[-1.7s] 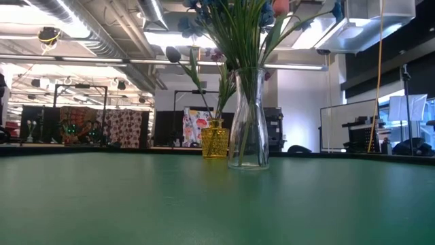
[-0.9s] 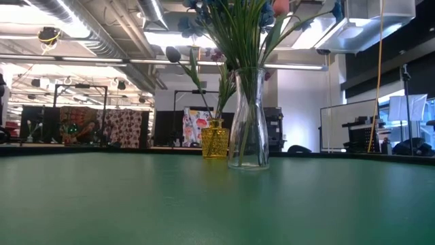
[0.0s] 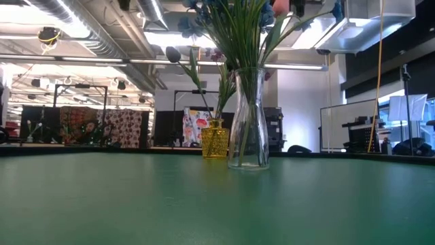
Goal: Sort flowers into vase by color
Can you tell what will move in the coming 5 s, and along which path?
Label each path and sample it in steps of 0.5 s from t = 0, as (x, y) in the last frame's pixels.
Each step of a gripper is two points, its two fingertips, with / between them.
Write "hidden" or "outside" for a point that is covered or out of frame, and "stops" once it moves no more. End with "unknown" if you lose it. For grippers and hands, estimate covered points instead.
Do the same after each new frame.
robot's left gripper: outside (157, 16)/(158, 9) (157, 28)/(158, 21) (164, 40)/(167, 34) (176, 44)/(178, 39) (176, 45)/(178, 40) (175, 49)/(177, 44) stops
robot's right gripper: outside (263, 16)/(263, 16) (277, 13)/(277, 13) (272, 33)/(273, 33) (249, 44)/(250, 45) (230, 58)/(230, 59) (225, 70)/(225, 70) (224, 71)/(225, 72) (224, 81)/(225, 82) (224, 83)/(225, 84) (220, 78)/(222, 84)

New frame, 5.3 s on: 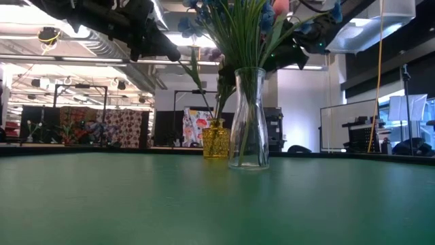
robot's left gripper: (174, 53)/(176, 48) (174, 53)/(176, 48) (174, 53)/(176, 48) (174, 52)/(176, 47) (162, 32)/(164, 25) (143, 16)/(144, 10) (143, 14)/(143, 13) (138, 28)/(138, 28) (117, 12)/(117, 12) (122, 38)/(122, 38) (118, 33)/(118, 33)
robot's right gripper: (220, 72)/(220, 81) (220, 75)/(220, 83) (238, 67)/(238, 75) (257, 64)/(257, 73) (286, 55)/(285, 65) (302, 37)/(301, 47) (323, 32)/(320, 38) (342, 26)/(342, 26) (341, 36)/(340, 36) (333, 55)/(333, 56) (335, 59)/(335, 59)

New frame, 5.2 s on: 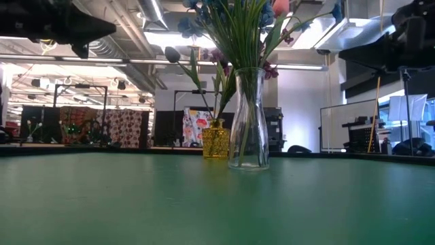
robot's left gripper: (115, 29)/(115, 29) (115, 50)/(115, 50) (115, 58)/(115, 58) (114, 58)/(114, 58) (114, 57)/(114, 57) (118, 62)/(118, 62) stops
robot's right gripper: (338, 55)/(338, 55) (341, 62)/(341, 62) stops

